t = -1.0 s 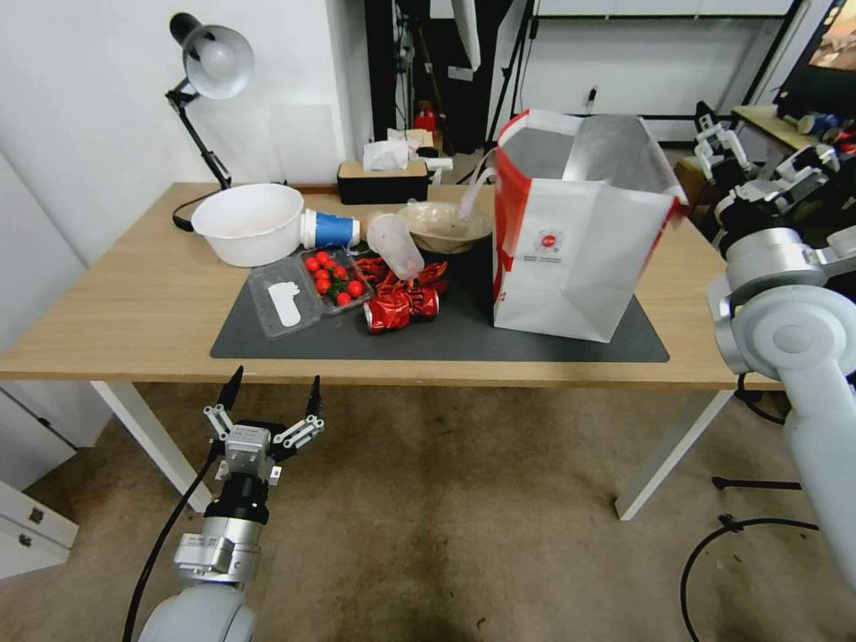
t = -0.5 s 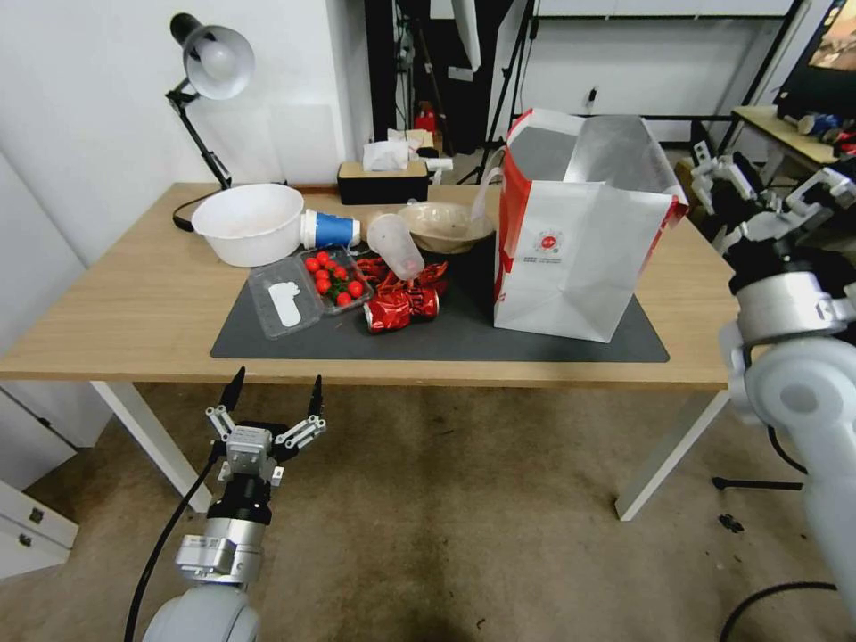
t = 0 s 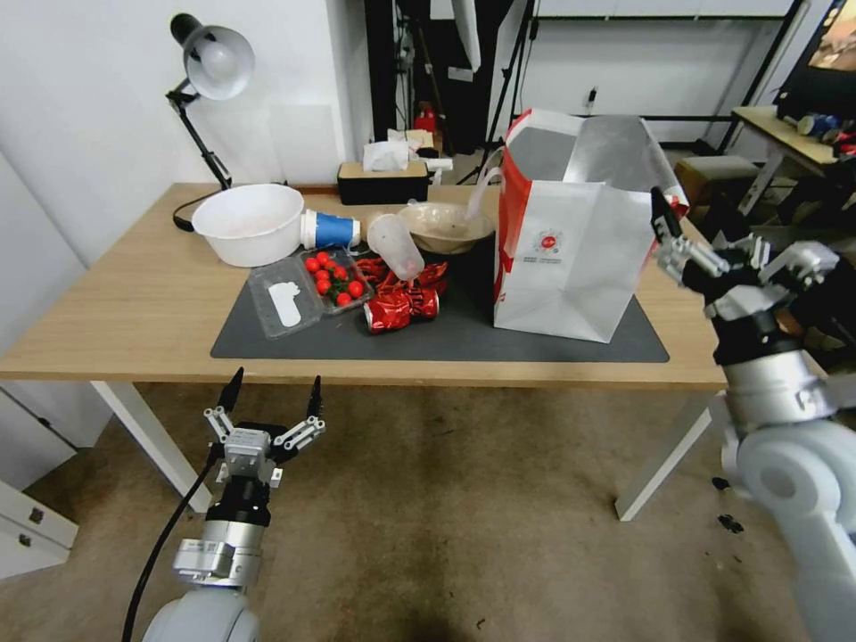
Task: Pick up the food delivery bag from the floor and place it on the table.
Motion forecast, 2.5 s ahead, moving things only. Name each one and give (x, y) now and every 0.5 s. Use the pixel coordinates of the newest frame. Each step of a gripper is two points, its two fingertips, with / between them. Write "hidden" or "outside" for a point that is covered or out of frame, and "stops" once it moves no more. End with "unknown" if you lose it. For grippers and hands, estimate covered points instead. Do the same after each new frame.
robot's left gripper: (246, 369)/(320, 377) (243, 373)/(316, 381) (238, 382)/(309, 388) (240, 388)/(310, 394) stops
robot's right gripper: (718, 192)/(659, 189) (679, 290)/(615, 292) (661, 366)/(600, 360) (647, 388)/(586, 384) (645, 396)/(584, 392) (645, 395)/(584, 391)

